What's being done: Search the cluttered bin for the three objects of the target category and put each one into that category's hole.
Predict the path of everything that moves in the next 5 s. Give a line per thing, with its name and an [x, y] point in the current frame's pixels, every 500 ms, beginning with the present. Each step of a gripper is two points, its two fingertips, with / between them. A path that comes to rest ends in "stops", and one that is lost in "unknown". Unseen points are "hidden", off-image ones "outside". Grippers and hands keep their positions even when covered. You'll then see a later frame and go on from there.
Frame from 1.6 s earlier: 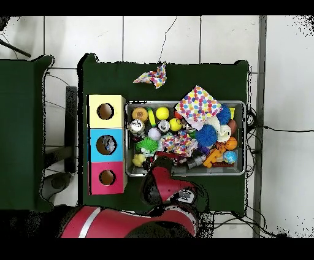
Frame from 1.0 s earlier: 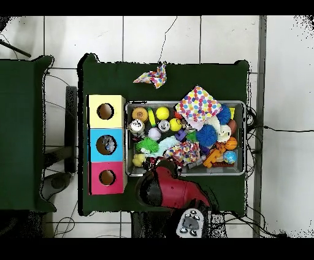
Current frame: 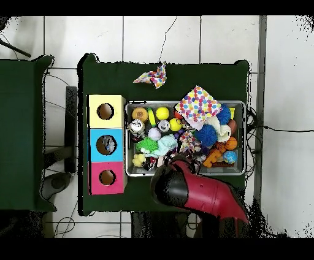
crumpled polka-dot paper: [188, 143] [188, 137] [187, 131] stops
orange plush toy: hidden hidden [195, 154] [193, 150] [195, 148] [196, 149] [197, 148] [204, 148] [211, 145] [214, 141] [219, 141]
gripper: [186, 153]/[186, 153] [201, 144]/[201, 144] [208, 143]/[208, 143] [201, 137]/[201, 137] [205, 134]/[205, 134] [203, 136]/[203, 136] [204, 134]/[204, 134] [210, 136]/[210, 136] [216, 132]/[216, 132] [218, 128]/[218, 128] [224, 128]/[224, 128]

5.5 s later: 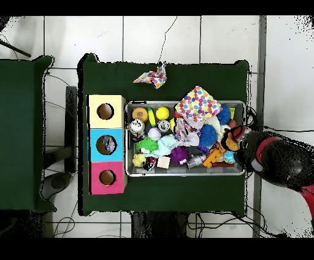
orange plush toy: [231, 143] [207, 159] [207, 159] [207, 159] hidden hidden hidden hidden [207, 159] stops
gripper: [234, 130]/[236, 131] [231, 131]/[239, 137] [230, 130]/[238, 136] [209, 131]/[220, 134] [175, 135]/[187, 135] [174, 137]/[185, 138] [176, 142]/[187, 143] [170, 153]/[179, 154] [167, 159]/[176, 160] [170, 155]/[179, 156] [172, 153]/[181, 154]

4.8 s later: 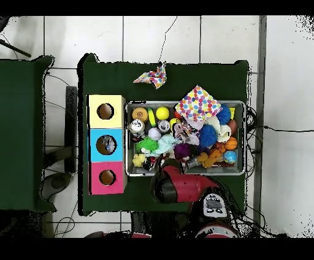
crumpled polka-dot paper: [186, 132] [185, 134] [185, 133] [185, 133] [185, 133] [184, 133] [181, 132] [179, 131] [181, 131] [181, 131] [189, 131]
gripper: [172, 153]/[181, 154] [172, 153]/[182, 154] [171, 156]/[180, 158] [170, 152]/[180, 155] [170, 144]/[179, 146] [169, 136]/[179, 138] [168, 134]/[177, 135] [168, 134]/[175, 135] [171, 134]/[171, 134] [172, 133]/[172, 133] [176, 140]/[176, 140]

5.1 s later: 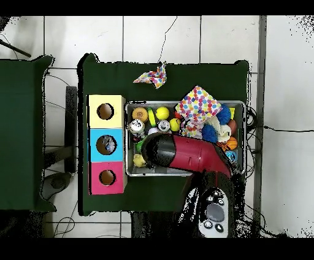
light blue cloth: hidden hidden [167, 137] [174, 135] [187, 141] [189, 135] [188, 134] [189, 135] [186, 135] [187, 134] [189, 132]
gripper: [178, 141]/[178, 141] [187, 137]/[187, 137] [189, 133]/[189, 133] [196, 135]/[196, 135] [210, 143]/[210, 143] [211, 137]/[211, 137] [210, 134]/[210, 134] [210, 134]/[210, 134] [209, 134]/[209, 134] [209, 133]/[209, 133] [211, 130]/[211, 130]

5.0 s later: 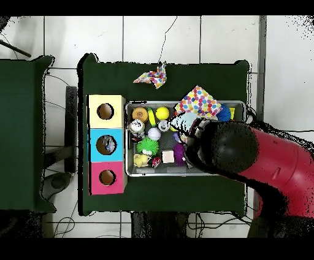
light blue cloth: [189, 132] [193, 136] [196, 137] [200, 134] [202, 134] [206, 134] [247, 144] [248, 143] [231, 138] [215, 134] [214, 134]
gripper: [211, 130]/[211, 130] [215, 134]/[215, 134] [224, 134]/[224, 134] [226, 131]/[226, 131] [227, 131]/[227, 131] [237, 133]/[237, 133] [275, 143]/[275, 143] [282, 145]/[282, 145] [275, 141]/[275, 141] [264, 136]/[277, 146] [258, 139]/[272, 148]

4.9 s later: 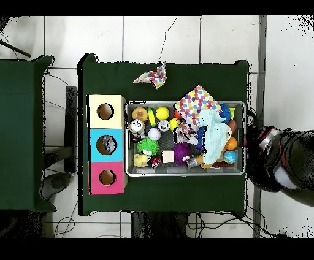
gripper: [261, 138]/[275, 147] [230, 138]/[243, 145] [219, 143]/[231, 150] [212, 149]/[224, 155] [209, 150]/[221, 155] [205, 147]/[217, 152] [196, 150]/[207, 152] [189, 152]/[200, 153] [187, 154]/[197, 155] [186, 161]/[196, 162] [184, 163]/[193, 163]

